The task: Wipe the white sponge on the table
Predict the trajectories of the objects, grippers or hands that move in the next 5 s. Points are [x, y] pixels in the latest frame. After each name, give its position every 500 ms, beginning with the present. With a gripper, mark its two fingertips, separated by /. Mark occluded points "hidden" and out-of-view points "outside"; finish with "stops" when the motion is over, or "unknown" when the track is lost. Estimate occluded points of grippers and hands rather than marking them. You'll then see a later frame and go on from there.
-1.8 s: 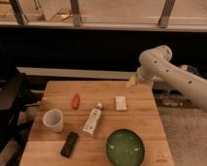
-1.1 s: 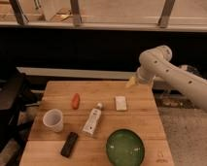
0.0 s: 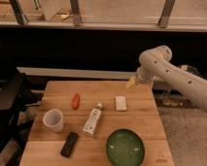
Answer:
white sponge: [121, 103] [121, 103] [121, 103] [121, 103] [121, 103] [121, 103] [120, 103] [121, 105] [124, 108] [127, 108] [127, 102]
robot's right gripper: [128, 89]/[149, 87] [126, 92]/[146, 91] [120, 95]/[138, 96] [117, 96]/[136, 97] [114, 98]/[132, 99] [113, 100]/[130, 100] [112, 102]/[128, 103] [117, 105]/[123, 105] [123, 110]/[124, 110] [133, 109]/[134, 109] [129, 102]/[130, 102]

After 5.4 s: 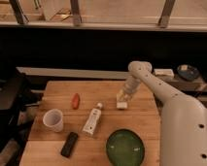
white sponge: [122, 101] [122, 110] [133, 111] [125, 106] [123, 108] [125, 115] [130, 107] [126, 110] [121, 112] [130, 109] [128, 104]
robot's right gripper: [124, 102]/[125, 102] [124, 111]/[125, 111] [135, 112]/[136, 112] [128, 105]/[129, 105] [120, 107]/[121, 107] [127, 115]/[128, 115] [132, 108]/[133, 108] [122, 104]/[123, 104] [120, 112]/[121, 112] [136, 113]/[137, 113] [131, 102]/[132, 103]

